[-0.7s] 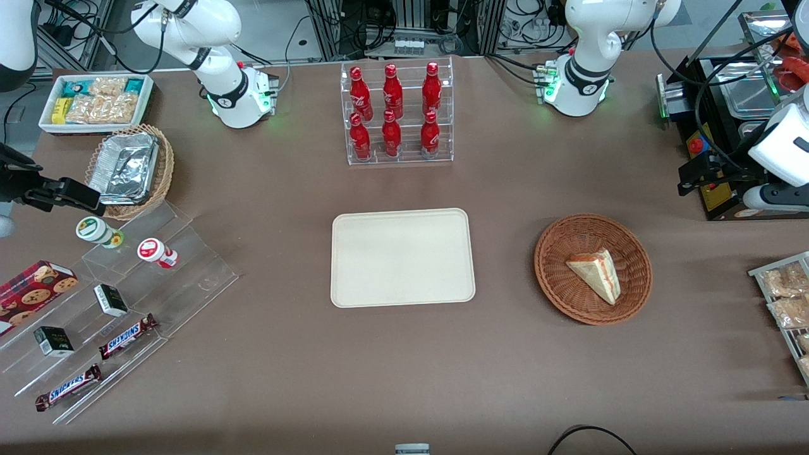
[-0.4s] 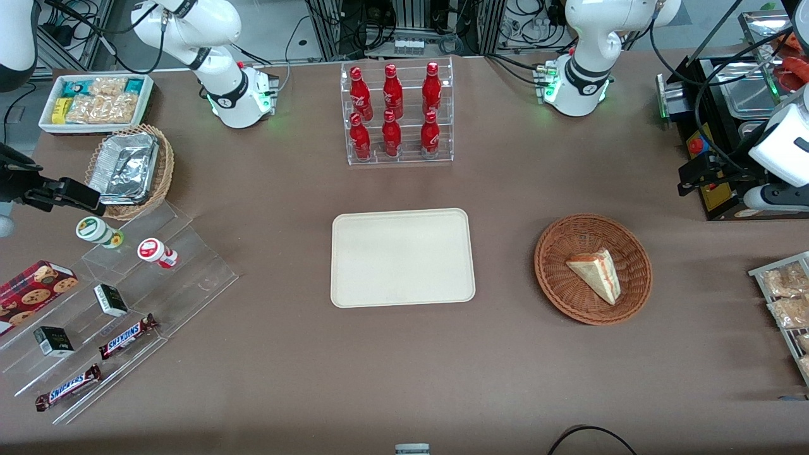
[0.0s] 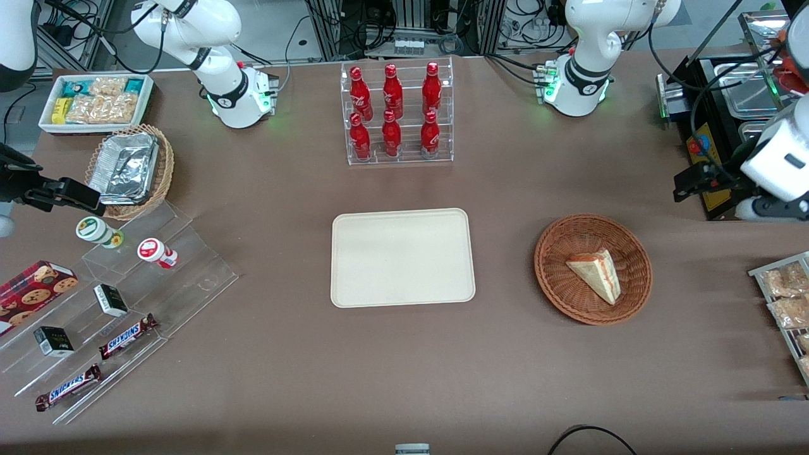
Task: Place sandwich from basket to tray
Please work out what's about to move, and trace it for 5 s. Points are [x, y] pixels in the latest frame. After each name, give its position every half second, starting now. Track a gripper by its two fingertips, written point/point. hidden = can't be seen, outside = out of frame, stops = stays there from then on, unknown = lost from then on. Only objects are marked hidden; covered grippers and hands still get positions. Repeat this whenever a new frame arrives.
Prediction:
triangular sandwich: [597, 273] [597, 273] [597, 273] [597, 273] [597, 273] [597, 273] [597, 274] [597, 274] [601, 272] [566, 267] [522, 262]
gripper: [677, 198]/[729, 199] [652, 237]/[698, 232] [621, 257]/[656, 243] [608, 262]/[638, 246] [600, 262]/[629, 244] [589, 267]/[617, 250] [588, 269]/[615, 253] [586, 269]/[607, 256] [596, 265]/[602, 261] [588, 247]/[594, 245] [520, 241]/[526, 239]

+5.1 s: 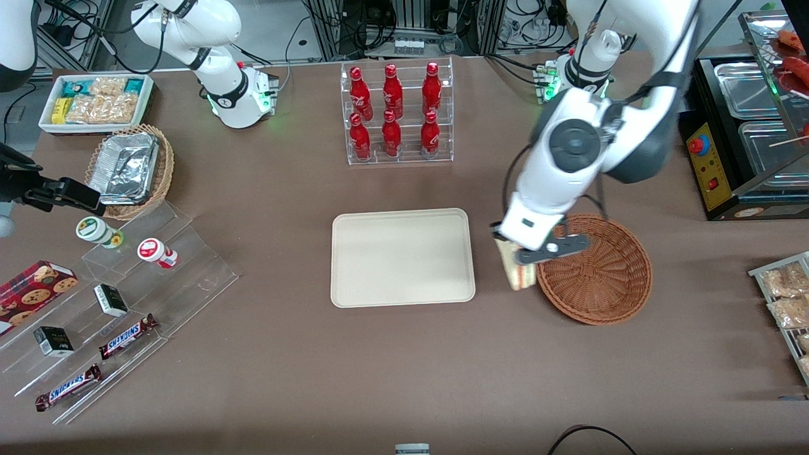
triangular sandwich: [517, 262] [476, 260] [436, 259] [402, 257] [401, 255] stops
gripper: [512, 240]/[518, 239] [444, 240]/[450, 239] [403, 239]/[409, 238] [401, 240]/[406, 240] [398, 237]/[406, 237] [386, 240]/[412, 239] [381, 246]/[418, 242] [442, 247]/[483, 236] [530, 239]/[575, 233] [616, 215]/[664, 216] [659, 189]/[708, 193]

